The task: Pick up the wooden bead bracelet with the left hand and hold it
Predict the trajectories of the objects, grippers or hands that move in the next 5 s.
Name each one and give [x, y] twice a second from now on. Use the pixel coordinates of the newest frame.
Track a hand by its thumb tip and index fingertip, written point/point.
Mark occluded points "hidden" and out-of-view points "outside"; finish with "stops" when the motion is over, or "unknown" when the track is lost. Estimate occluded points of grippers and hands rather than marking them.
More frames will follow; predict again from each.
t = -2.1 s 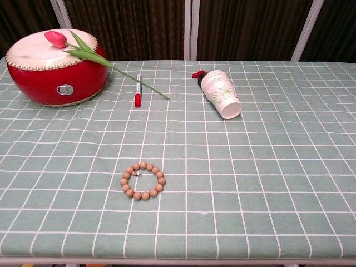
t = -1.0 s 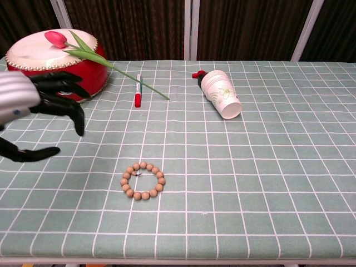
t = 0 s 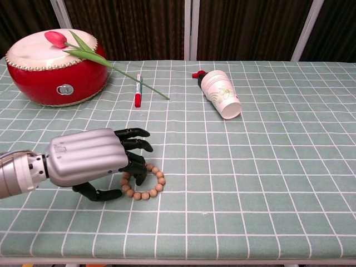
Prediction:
wooden bead bracelet: [143, 181] [142, 181] [140, 179] [133, 165] [123, 136] [113, 110] [109, 108] [99, 104] [95, 105] [92, 101] [97, 105]
left robot hand: [121, 193]/[139, 184] [126, 195]/[132, 189] [126, 192]/[131, 186] [122, 173]/[126, 167] [116, 134]/[118, 128] [105, 98]/[106, 98] [93, 88]/[106, 92] [87, 83]/[87, 87] [86, 82]/[84, 88] [61, 60]/[81, 86] [91, 88]/[88, 91]

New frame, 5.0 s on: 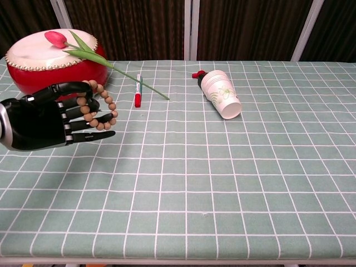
wooden bead bracelet: [97, 105] [95, 104] [89, 106] [86, 106] [89, 113] [88, 122] [87, 123] [88, 122] [91, 119] stops
left robot hand: [91, 88]/[88, 91] [91, 89]/[87, 93] [85, 79]/[76, 91] [83, 74]/[66, 97] [83, 77]/[74, 110] [90, 94]/[74, 118] [89, 99]/[72, 120] [85, 99]/[74, 119] [81, 98]/[82, 116] [83, 98]/[87, 116] [89, 97]/[84, 118]

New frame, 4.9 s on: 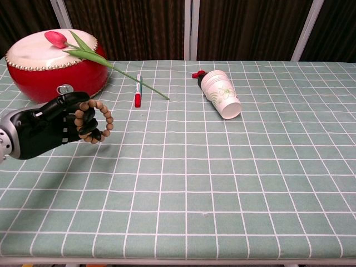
left robot hand: [88, 97]/[85, 118] [89, 98]/[80, 118] [88, 101]/[90, 116] [91, 107]/[104, 117] [90, 108]/[113, 112] [86, 96]/[109, 111] [92, 100]/[98, 114] [91, 99]/[92, 115] [88, 98]/[89, 115] [85, 97]/[91, 115] [89, 102]/[95, 116]

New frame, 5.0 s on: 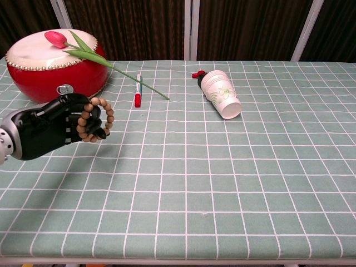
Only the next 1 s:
wooden bead bracelet: [96, 120] [96, 120] [95, 108]
left robot hand: [89, 102]/[95, 116] [88, 109]/[110, 113] [87, 97]/[110, 103]

